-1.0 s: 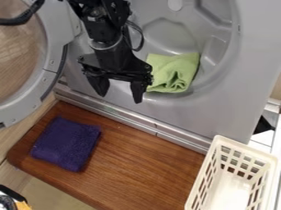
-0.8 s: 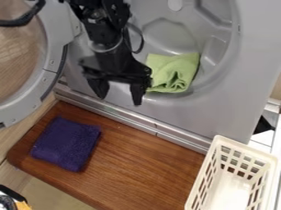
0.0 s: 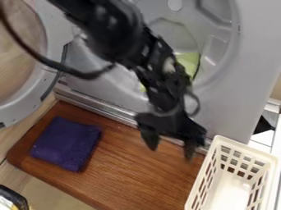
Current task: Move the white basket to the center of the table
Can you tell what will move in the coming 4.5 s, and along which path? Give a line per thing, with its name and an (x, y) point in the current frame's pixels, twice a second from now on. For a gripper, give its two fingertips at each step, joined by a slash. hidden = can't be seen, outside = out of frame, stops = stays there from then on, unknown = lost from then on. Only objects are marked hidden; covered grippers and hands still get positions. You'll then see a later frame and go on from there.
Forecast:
white plastic basket: (230, 183) (230, 183) (230, 183) (228, 183) (215, 182) (183, 171) (151, 160) (126, 151) stops
black robot gripper: (153, 150)/(189, 160) (171, 173)/(206, 184) (189, 182)/(205, 188) (192, 183)/(201, 187) (180, 179)/(189, 183) (151, 172)/(160, 173) (122, 165)/(131, 164) (98, 161)/(109, 157) (97, 167)/(115, 160) (93, 163)/(126, 154)

